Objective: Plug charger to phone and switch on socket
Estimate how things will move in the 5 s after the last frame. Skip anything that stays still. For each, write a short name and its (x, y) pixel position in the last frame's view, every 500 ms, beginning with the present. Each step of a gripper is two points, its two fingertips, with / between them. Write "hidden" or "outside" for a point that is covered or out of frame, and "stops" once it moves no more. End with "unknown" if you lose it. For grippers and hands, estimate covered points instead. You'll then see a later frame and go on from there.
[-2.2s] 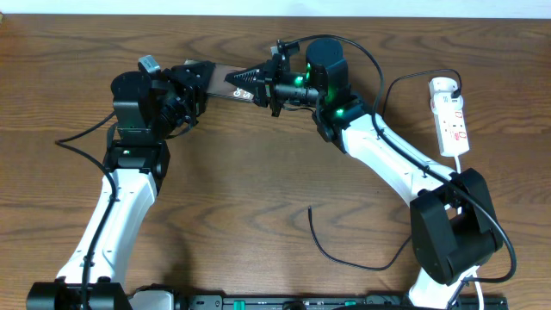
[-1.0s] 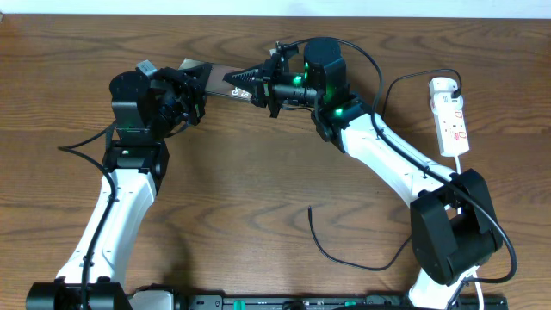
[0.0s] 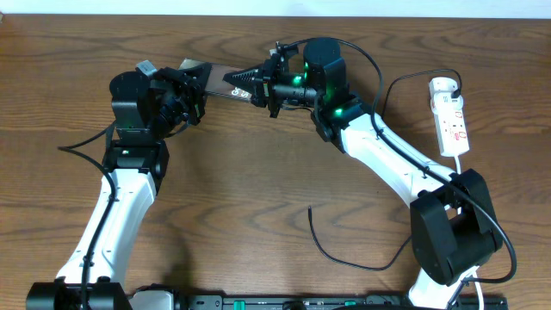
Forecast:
Galaxy smartphone: (217, 80) (216, 80) (216, 80) (216, 80) (215, 79) (197, 81) (171, 87) (177, 99) (181, 104) (182, 108) (184, 111)
robot's left gripper: (210, 69)/(209, 66) (209, 69)/(209, 66) (209, 69)/(209, 66) (209, 68)/(208, 66) (208, 67)/(208, 66) (184, 69)/(184, 67) (157, 72)/(157, 71) (179, 79)/(179, 79) (183, 85)/(184, 85) (186, 88)/(186, 88) (188, 92)/(189, 92)
robot's right gripper: (226, 83)/(227, 83) (226, 82)/(226, 83) (226, 82)/(226, 83) (219, 82)/(223, 95) (213, 72)/(225, 108) (225, 64)/(234, 101) (247, 53)/(256, 82) (259, 99)/(283, 113) (291, 116)/(327, 123) (311, 166)/(352, 168) (301, 203)/(340, 203)

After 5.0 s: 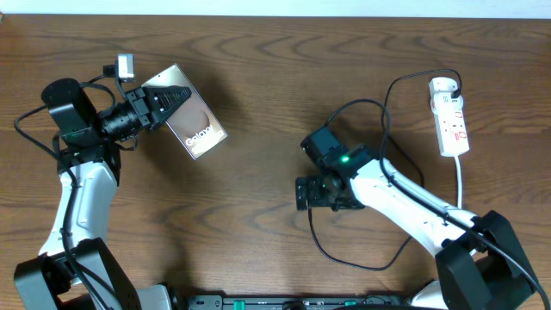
robot's right gripper: (301, 203)/(340, 203) (300, 220)/(336, 221) (300, 221)/(335, 224) (303, 223)/(332, 225) (305, 225)/(331, 226) (310, 225)/(326, 226) (315, 225)/(321, 226) (310, 223)/(321, 223) (313, 220)/(320, 220) (316, 220)/(317, 220) (308, 203)/(308, 203)

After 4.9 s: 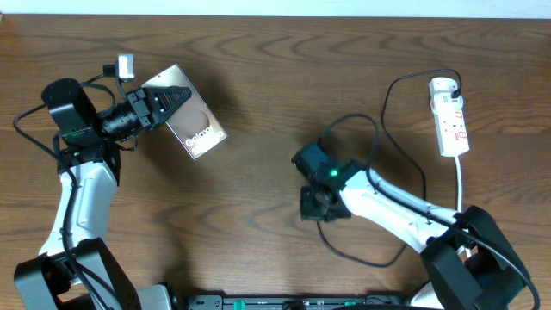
black charger cable: (423, 174) (391, 174) (380, 174) (378, 173) (376, 171) stops
robot's left gripper: (188, 92)/(189, 92) (189, 94)/(190, 94) (191, 96)/(191, 96) (191, 97)/(191, 96) (191, 96)/(191, 96) (192, 96)/(192, 96) (197, 97)/(197, 97) (197, 97)/(197, 97) (197, 97)/(197, 97) (203, 97)/(203, 96) (203, 96)/(203, 96)
robot's right gripper: (315, 213)/(315, 213) (261, 181)/(261, 181) (249, 196)/(249, 196) (238, 182)/(238, 182) (228, 178)/(228, 178) (225, 173)/(225, 173) (226, 172)/(226, 172) stops

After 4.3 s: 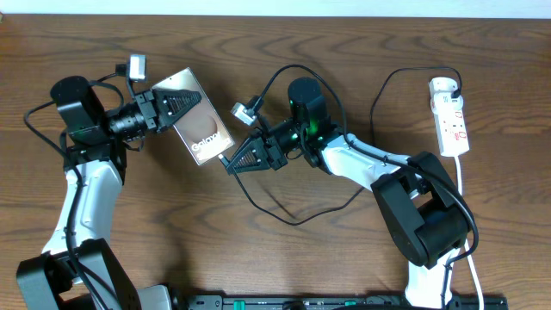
Galaxy smartphone: (194, 116) (194, 114) (195, 112) (195, 110) (195, 110) (195, 106) (180, 99) (157, 97) stops
black charger cable: (374, 169) (374, 168) (374, 168) (374, 168) (375, 167) (375, 166) (379, 163) (387, 161) (401, 166) (415, 170) (420, 174)
robot's left gripper: (200, 97)/(200, 97) (203, 96)/(203, 96) (202, 94)/(202, 93) (201, 91)/(201, 91) (201, 91)/(201, 91) (198, 84)/(199, 84) (190, 79)/(191, 79) (156, 77)/(156, 77) stops
robot's right gripper: (228, 169)/(228, 169) (228, 170)/(228, 170) (228, 166)/(228, 166) (229, 162)/(229, 162) (231, 159)/(231, 159) (230, 157)/(230, 157) (238, 146)/(238, 146) (260, 127)/(260, 127) (295, 148)/(295, 148) (342, 165)/(342, 165) (347, 192)/(347, 192)

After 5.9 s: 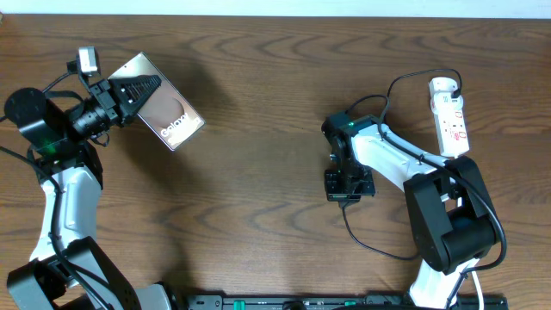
Galaxy smartphone: (157, 101) (157, 101) (169, 105) (190, 109) (199, 111) stops
black charger cable: (422, 177) (407, 171) (386, 170) (375, 170) stops
robot's left gripper: (159, 81)/(159, 81) (159, 81)/(159, 81) (173, 85)/(173, 85) (202, 90)/(202, 90) (207, 92)/(207, 92) stops
robot's right gripper: (341, 205)/(341, 205) (279, 164)/(279, 164) (240, 179)/(240, 179) (234, 175)/(234, 175) (231, 171)/(231, 171) stops

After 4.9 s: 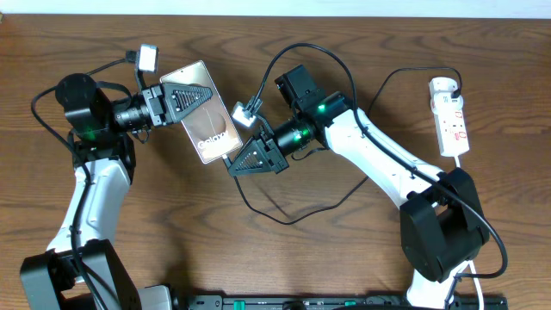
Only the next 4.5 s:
Galaxy smartphone: (201, 112) (201, 111) (198, 107) (198, 106) (198, 107) (198, 107) (198, 107) (197, 111) (189, 110) (197, 111)
robot's left gripper: (210, 93)/(211, 93) (210, 93)/(211, 93) (206, 88)/(207, 88) (206, 88)/(206, 88) (207, 89)/(207, 89) (206, 88)/(206, 88) (206, 87)/(206, 87) (210, 94)/(210, 94) (193, 90)/(193, 90) (209, 93)/(209, 93)
robot's right gripper: (230, 170)/(230, 170) (230, 170)/(230, 170) (226, 165)/(226, 165) (225, 165)/(225, 165) (226, 165)/(226, 165) (227, 164)/(227, 164) (230, 161)/(230, 161) (234, 155)/(234, 155) (228, 171)/(228, 171) (228, 171)/(228, 171)

